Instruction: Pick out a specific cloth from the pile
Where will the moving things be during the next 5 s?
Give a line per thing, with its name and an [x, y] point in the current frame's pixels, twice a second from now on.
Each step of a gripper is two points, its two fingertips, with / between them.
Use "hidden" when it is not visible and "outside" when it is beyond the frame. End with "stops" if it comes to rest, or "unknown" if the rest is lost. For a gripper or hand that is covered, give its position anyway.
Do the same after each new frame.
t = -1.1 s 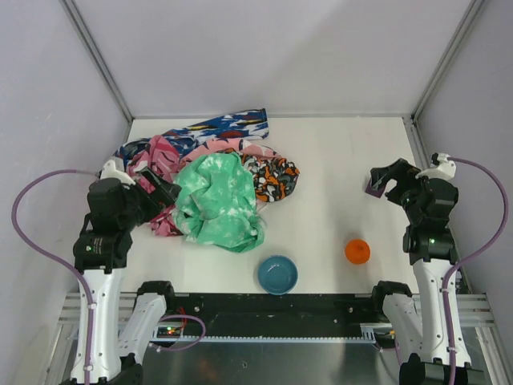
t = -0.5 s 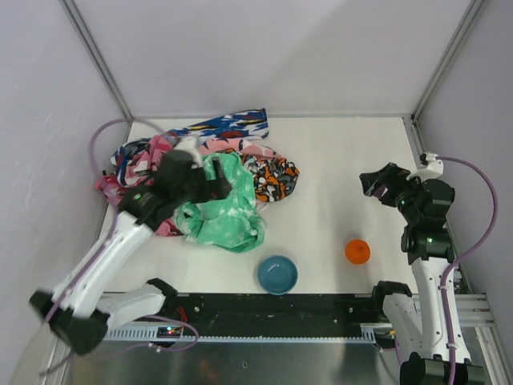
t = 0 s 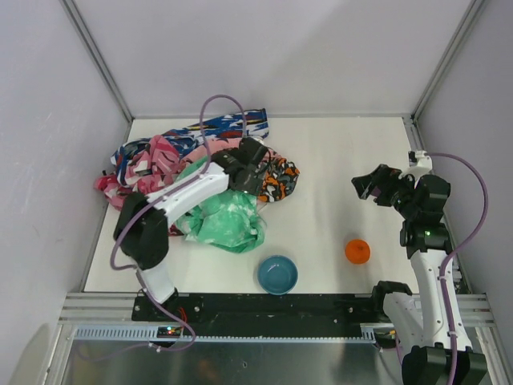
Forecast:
yellow cloth: hidden hidden hidden [233, 157] [233, 157] [233, 158] [235, 159] [317, 120] [351, 134] [339, 146] [334, 158]
green tie-dye cloth: [218, 204] [222, 209] [212, 189] [186, 175] [168, 190] [165, 195] [165, 201] [160, 205] stops
orange and black patterned cloth: [269, 176] [271, 179] [246, 155] [194, 128] [164, 133] [162, 134] [162, 133] [153, 136] stops
light pink patterned cloth: [228, 152] [222, 152] [223, 152] hidden [188, 133] [190, 140] [193, 145] stops
magenta camouflage cloth: [144, 181] [141, 180] [145, 188] [152, 202] [156, 207] hidden hidden hidden hidden hidden hidden
blue patterned cloth: [195, 136] [195, 136] [191, 136] [200, 131] [215, 126] stops
left gripper: [267, 169]/[257, 193] [272, 176]/[261, 198] [230, 151]/[223, 163] [171, 131]/[168, 142] [142, 138]/[143, 152] [137, 130]/[146, 144] [144, 119]/[168, 147] [180, 130]/[203, 161] [187, 133]/[210, 162] [191, 135]/[213, 164] [194, 141]/[216, 169]
right gripper: [352, 180]/[362, 199] [350, 181]/[361, 200] [352, 181]/[363, 200] [335, 181]/[347, 199] [294, 174]/[304, 191] [251, 156]/[255, 179] [239, 147]/[239, 161] [326, 55]/[336, 74] [352, 75]/[359, 86] [339, 103]/[347, 113] [336, 139]/[345, 151]

